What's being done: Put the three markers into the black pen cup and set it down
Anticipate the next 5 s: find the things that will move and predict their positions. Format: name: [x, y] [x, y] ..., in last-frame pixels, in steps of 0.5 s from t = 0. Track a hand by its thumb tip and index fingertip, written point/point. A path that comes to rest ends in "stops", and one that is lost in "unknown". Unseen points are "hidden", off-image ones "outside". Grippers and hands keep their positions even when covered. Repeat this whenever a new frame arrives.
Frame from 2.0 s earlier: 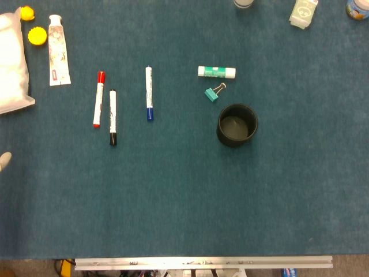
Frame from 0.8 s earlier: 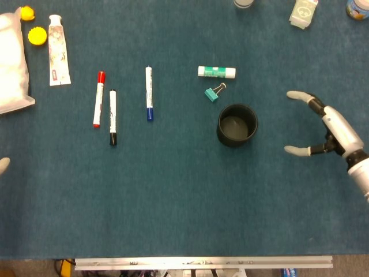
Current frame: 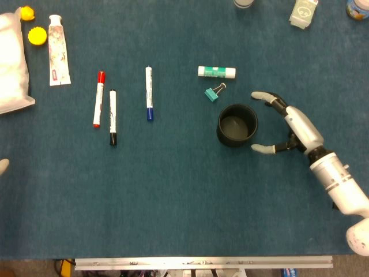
black pen cup: [237, 125] [237, 125] [236, 124] [233, 119] [251, 106] [289, 83] [311, 82] [318, 84] [325, 85] [328, 87] [330, 85]
left robot hand: [6, 161]/[0, 105] [5, 163]/[0, 107] [4, 163]/[0, 107] [3, 164]/[0, 109] [25, 156]/[19, 98] [59, 146]/[71, 109] [79, 136]/[90, 111] [94, 136]/[104, 122] [104, 141]/[119, 129] [108, 141]/[124, 131] [107, 139]/[122, 131]
right robot hand: [254, 147]/[254, 95] [244, 145]/[242, 95] [237, 144]/[234, 95] [230, 140]/[229, 99] [246, 127]/[244, 84] [281, 109]/[281, 59] [302, 107]/[305, 56] [308, 109]/[314, 58] [315, 110]/[323, 59] [318, 110]/[329, 59] [319, 108]/[332, 58]

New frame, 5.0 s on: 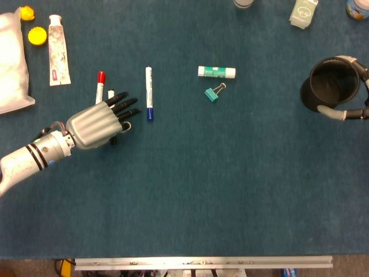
black pen cup: [330, 85] [332, 83] [333, 83] [335, 83] [340, 81] [343, 80] [346, 79] [344, 80] [325, 88] [293, 98] [265, 108]
left robot hand: [107, 139]/[122, 131] [108, 139]/[123, 131] [108, 138]/[122, 132] [109, 138]/[122, 132] [110, 138]/[121, 134] [110, 139]/[120, 134] [110, 140]/[120, 135] [109, 141]/[117, 135] [106, 142]/[109, 133] [103, 138]/[103, 129] [105, 142]/[104, 131]
right robot hand: [319, 108]/[332, 58] [321, 107]/[334, 56] [322, 106]/[336, 56] [324, 106]/[339, 55] [329, 105]/[344, 54] [332, 104]/[349, 53] [335, 103]/[352, 52] [334, 104]/[351, 52] [315, 113]/[330, 60] [286, 122]/[294, 71] [259, 132]/[260, 83]

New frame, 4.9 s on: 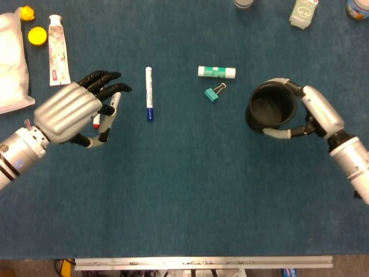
black pen cup: [271, 107] [239, 113] [210, 114] [185, 112] [163, 110] [150, 110] [145, 111] [149, 108] [174, 90] [222, 68] [273, 52]
black-capped marker: [111, 116] [118, 124] [124, 130] [129, 133] [133, 134] [135, 133] [138, 135] [149, 119] [174, 98] [219, 76] [268, 59]
left robot hand: [104, 141]/[103, 130] [112, 147]/[109, 135] [119, 153]/[114, 140] [123, 155]/[118, 143] [128, 155]/[123, 144] [130, 154]/[126, 143] [132, 154]/[131, 143] [131, 141]/[154, 92] [113, 128]/[139, 69] [87, 112]/[105, 70] [80, 109]/[90, 78]
right robot hand: [265, 131]/[267, 82] [235, 137]/[232, 89] [209, 138]/[202, 92] [186, 135]/[176, 92] [165, 133]/[156, 89] [152, 133]/[144, 88] [146, 134]/[138, 89] [152, 132]/[145, 87] [175, 115]/[169, 68] [219, 95]/[215, 45] [265, 80]/[266, 26]

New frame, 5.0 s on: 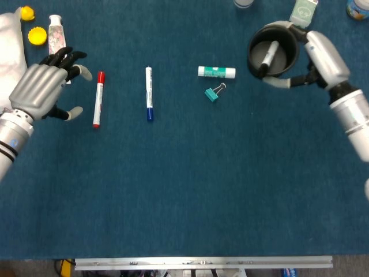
black pen cup: [273, 52] [294, 53] [299, 57] [301, 57] [305, 57] [308, 56] [313, 57] stops
black-capped marker: [268, 59] [291, 59] [295, 63] [297, 64] [301, 63] [305, 63] [310, 62] [311, 63] [314, 63] [314, 63] [311, 64]
red-capped marker: [99, 99] [99, 99] [99, 99] [99, 99] [98, 98] [85, 101] [80, 102] stops
left robot hand: [80, 109]/[90, 78] [89, 118]/[95, 90] [97, 119]/[102, 81] [98, 118]/[100, 79] [97, 117]/[98, 79] [87, 117]/[90, 75] [76, 115]/[77, 71] [79, 119]/[80, 82] [84, 122]/[90, 97] [80, 123]/[88, 107] [74, 123]/[85, 111]
right robot hand: [265, 80]/[266, 26] [285, 80]/[288, 25] [289, 83]/[295, 28] [292, 83]/[298, 29] [295, 83]/[302, 28] [299, 82]/[308, 28] [303, 82]/[313, 28] [304, 82]/[314, 28] [306, 82]/[318, 28] stops

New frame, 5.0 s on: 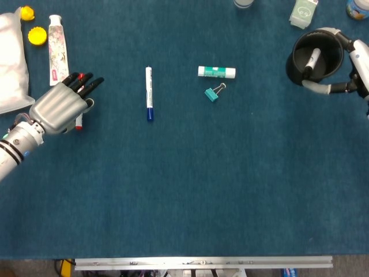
black pen cup: [315, 58] [314, 58] [315, 57] [314, 56] [315, 55] [316, 54] [318, 53] [319, 53] [320, 52] [320, 52] [317, 53]
black-capped marker: [311, 64] [310, 65] [311, 63] [310, 62] [311, 61] [312, 60] [314, 59] [315, 58] [316, 57] [316, 58] [314, 60]
left robot hand: [74, 123]/[85, 111] [77, 126]/[90, 115] [76, 125]/[89, 116] [77, 124]/[89, 116] [78, 123]/[91, 117] [79, 123]/[91, 117] [81, 122]/[91, 117] [81, 122]/[91, 117] [82, 122]/[91, 117] [84, 125]/[88, 116] [81, 122]/[77, 116]
right robot hand: [304, 83]/[317, 29] [303, 83]/[316, 30] [304, 82]/[317, 29] [304, 81]/[317, 28] [304, 80]/[319, 28] [305, 79]/[321, 27] [307, 78]/[323, 26] [308, 77]/[325, 25] [309, 77]/[326, 24] [308, 77]/[325, 25] [306, 79]/[322, 26]

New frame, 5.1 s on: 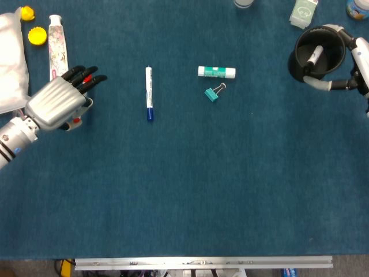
black pen cup: [317, 54] [302, 63] [253, 73] [208, 84] [176, 91] [156, 94] [149, 97] [147, 99] [149, 100] [154, 95] [180, 81]
black-capped marker: [313, 60] [298, 69] [248, 80] [206, 92] [174, 99] [155, 102] [146, 105] [145, 106] [146, 106] [149, 101] [173, 87]
red-capped marker: [82, 98] [70, 93] [73, 88] [89, 95] [107, 105] [124, 115] [137, 122] [143, 123] [143, 120] [155, 106] [180, 89]
left robot hand: [80, 122]/[75, 115] [70, 117]/[62, 111] [76, 116]/[63, 109] [93, 122]/[79, 114] [110, 132]/[95, 123] [127, 141]/[113, 131] [139, 147]/[127, 137] [143, 146]/[133, 137] [141, 143]/[133, 133] [136, 138]/[159, 82] [116, 119]/[136, 53]
right robot hand: [306, 79]/[322, 26] [292, 88]/[304, 35] [246, 99]/[248, 47] [206, 110]/[202, 61] [176, 117]/[170, 69] [159, 119]/[151, 72] [152, 121]/[142, 74] [149, 123]/[141, 75] [150, 123]/[142, 77] [157, 119]/[148, 73] [180, 105]/[174, 58]

